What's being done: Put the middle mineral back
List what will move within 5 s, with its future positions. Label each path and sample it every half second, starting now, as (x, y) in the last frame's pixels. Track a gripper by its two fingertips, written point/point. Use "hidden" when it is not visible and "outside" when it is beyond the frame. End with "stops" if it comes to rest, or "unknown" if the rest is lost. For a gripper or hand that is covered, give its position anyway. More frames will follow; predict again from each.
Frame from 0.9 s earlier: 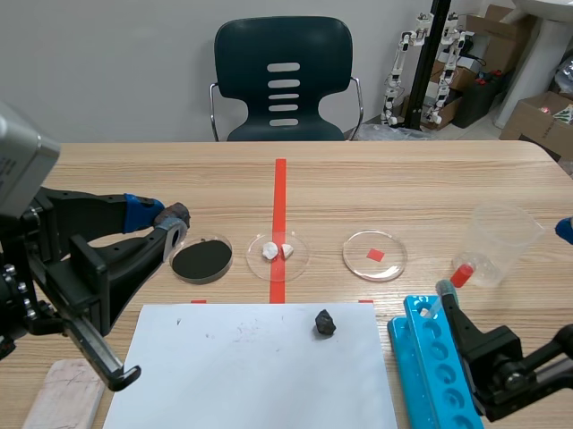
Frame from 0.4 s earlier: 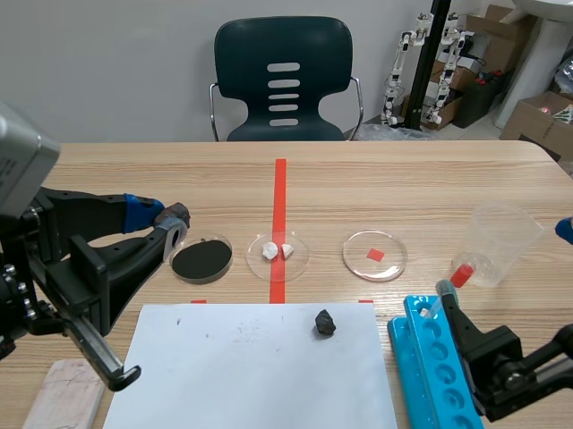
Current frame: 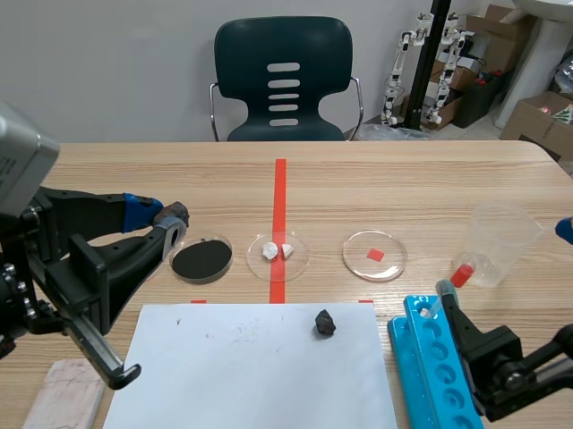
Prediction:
dark brown mineral: (172, 217) (171, 223) (186, 284) hidden hidden hidden hidden hidden hidden (248, 327) (248, 327)
robot's left gripper: (165, 215)/(175, 224) (164, 221)/(175, 230) (184, 283)/(194, 291) (181, 308)/(191, 312) (237, 333)/(247, 335) (251, 321)/(260, 323) (249, 322)/(259, 323) (241, 321)/(264, 326) (228, 313)/(279, 321) (235, 284)/(295, 292) (160, 249)/(233, 263)

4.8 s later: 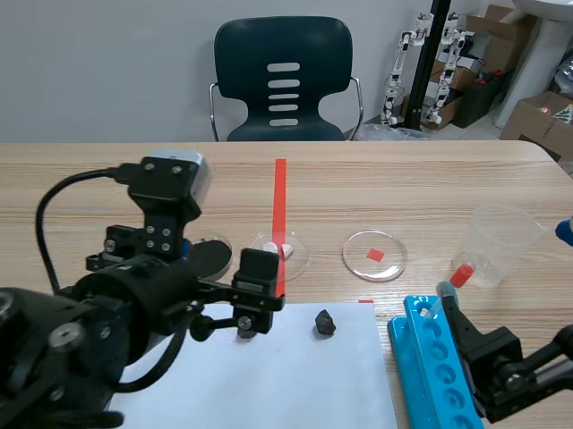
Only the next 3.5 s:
robot's left gripper: (199, 252)/(265, 261) (139, 243)/(216, 278) (134, 209)/(215, 265) stops

